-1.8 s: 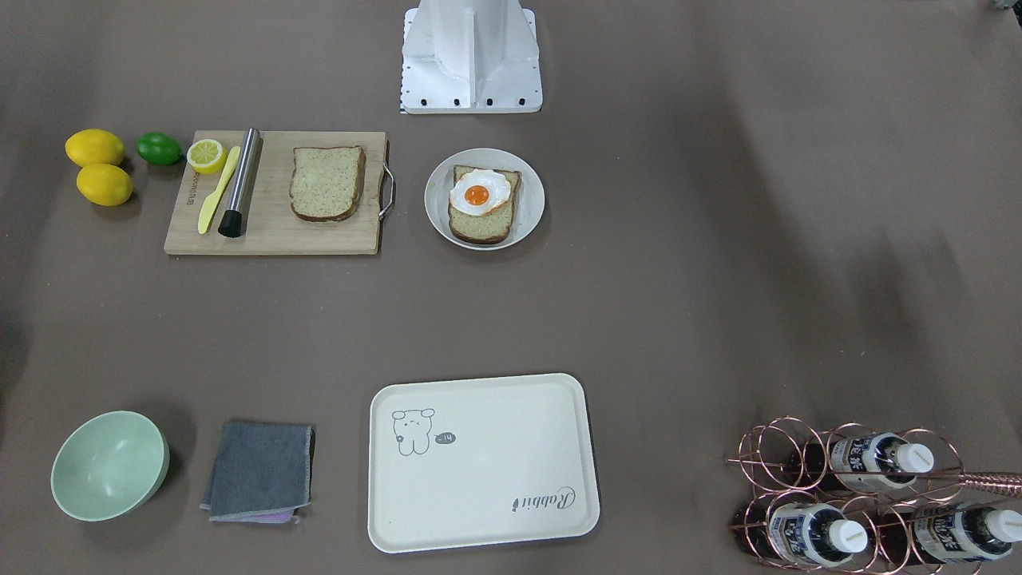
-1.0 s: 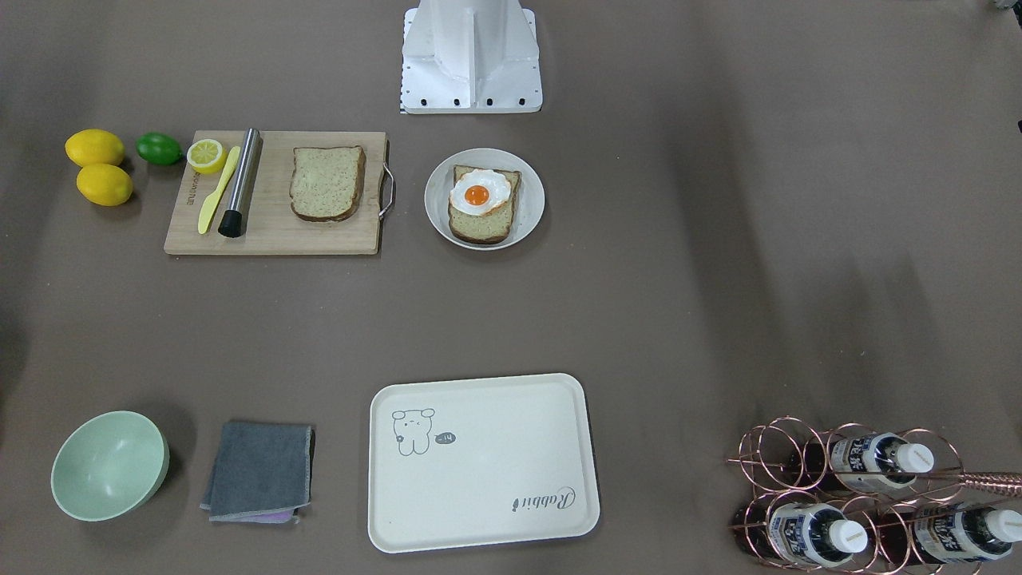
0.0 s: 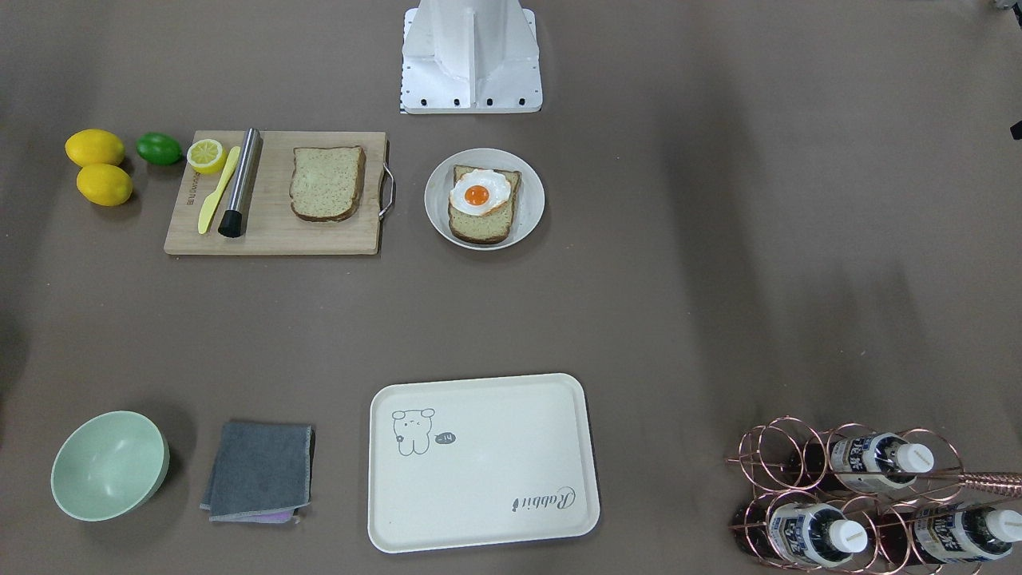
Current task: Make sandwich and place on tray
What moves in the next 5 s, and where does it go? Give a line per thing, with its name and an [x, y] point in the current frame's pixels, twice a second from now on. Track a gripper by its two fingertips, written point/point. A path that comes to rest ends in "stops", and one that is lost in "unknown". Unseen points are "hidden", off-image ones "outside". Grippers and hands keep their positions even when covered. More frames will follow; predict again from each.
robot's left gripper: outside/[1014, 134] outside/[1014, 135] outside/[1016, 138] outside outside outside/[976, 205] [878, 253]/[815, 231] [701, 240]/[646, 226] [612, 219]/[558, 206] [604, 220]/[550, 207] [604, 220]/[550, 208]
robot's right gripper: outside outside outside outside outside outside [63, 240]/outside [220, 225]/[164, 236] [303, 198]/[254, 204] [310, 188]/[272, 190] [306, 189]/[273, 193]

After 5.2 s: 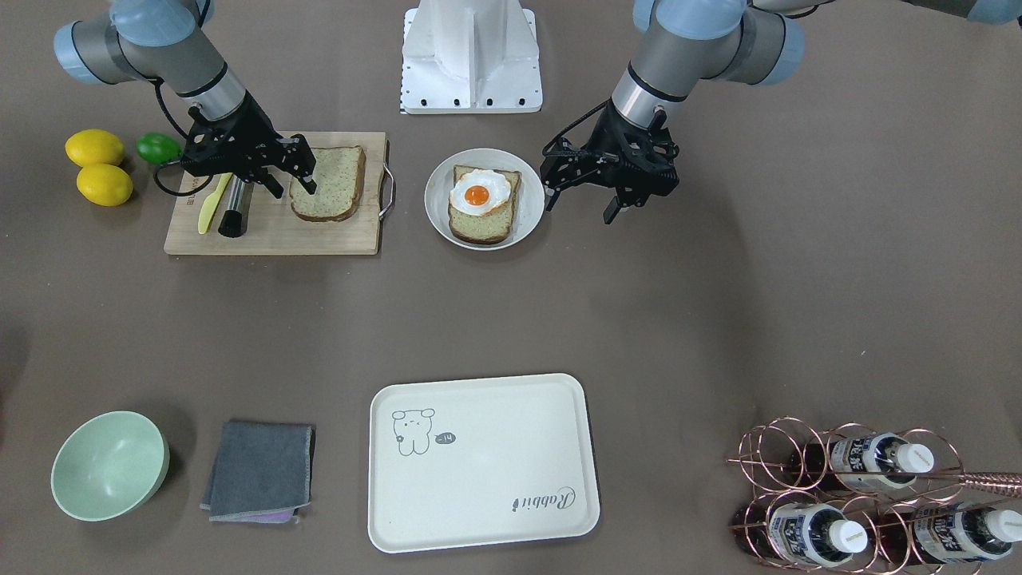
plain bread slice: [327, 182] [327, 182] [326, 182] [325, 182] [352, 182] [392, 182] [439, 181] [485, 181] [492, 188] stops
robot's left gripper: [604, 220]/[550, 208] [604, 221]/[550, 208] [604, 221]/[550, 208] [603, 221]/[549, 208] [604, 219]/[550, 206] [615, 218]/[562, 206] [635, 220]/[583, 209] stops
robot's right gripper: [313, 192]/[281, 196] [317, 196]/[288, 201] [302, 199]/[299, 200] [299, 195]/[297, 196] [303, 186]/[301, 186] [375, 187]/[373, 187] [446, 176]/[444, 176] [467, 180]/[465, 180] [467, 194]/[465, 194] [463, 201]/[453, 202] [456, 201]/[409, 209]

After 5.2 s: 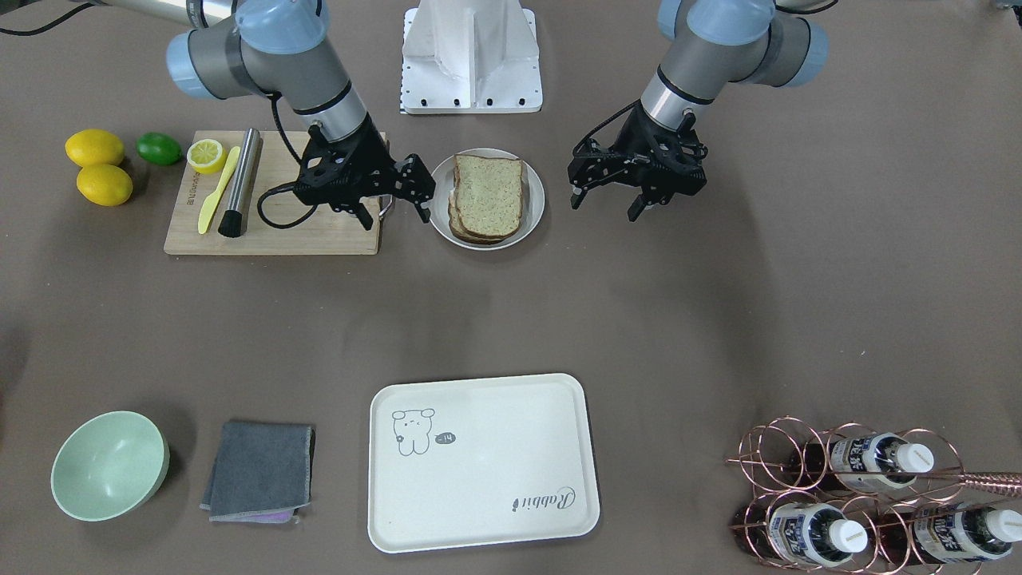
plain bread slice: [489, 196] [489, 196] [489, 196] [489, 196] [489, 196] [489, 196] [489, 195] [490, 190] [492, 199] [499, 251] [507, 303]
round white plate: [484, 200] [484, 200] [484, 200] [484, 200] [484, 200] [484, 200] [484, 198] [485, 195] [487, 204] [495, 254] [502, 305]
bread slice with fried egg: [482, 203] [482, 203] [482, 203] [482, 203] [482, 203] [482, 203] [483, 202] [483, 198] [485, 207] [492, 258] [499, 310]
robot's left gripper: [627, 218]/[575, 206] [610, 210]/[558, 197] [597, 209]/[546, 195] [590, 209]/[540, 195] [587, 218]/[540, 205] [569, 216]/[538, 206] [558, 205]/[530, 196] [549, 202]/[535, 197] [542, 200]/[540, 199] [548, 217]/[546, 216] [567, 297]/[566, 296]
robot's right gripper: [425, 220]/[372, 227] [290, 264]/[227, 271] [56, 257]/outside outside outside outside outside stops

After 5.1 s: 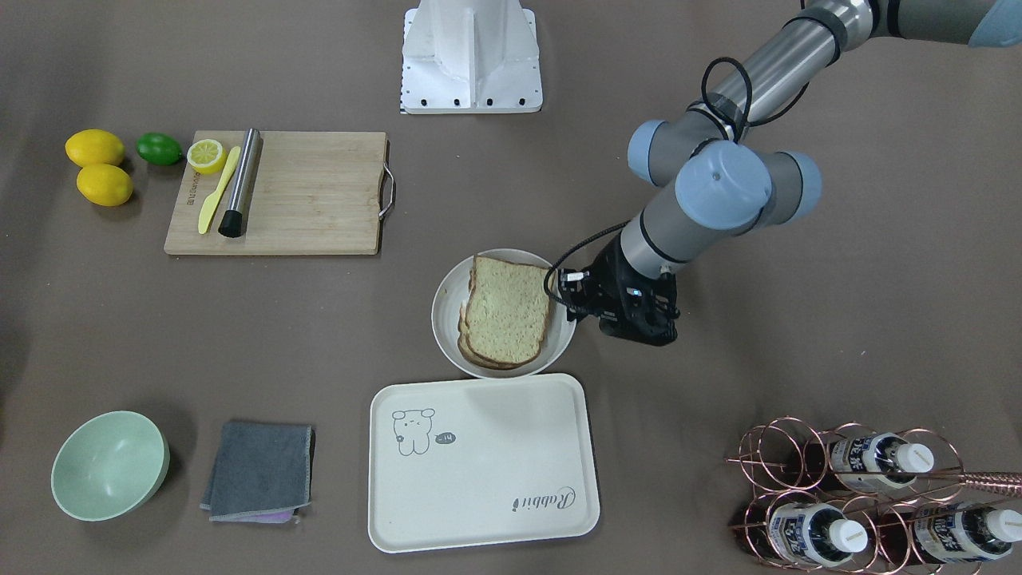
plain bread slice: [508, 311] [493, 379] [479, 446] [479, 455] stops
round white plate: [503, 313] [491, 380] [479, 446] stops
bread slice with fried egg: [500, 318] [488, 384] [475, 449] [474, 457] stops
robot's left gripper: [571, 315]/[570, 314] [573, 410]/[572, 410] [554, 445]/[552, 444] [554, 446]/[540, 445] [600, 433]/[540, 427] [699, 313]/[639, 304] [841, 229]/[781, 220] outside/[966, 189] outside outside outside

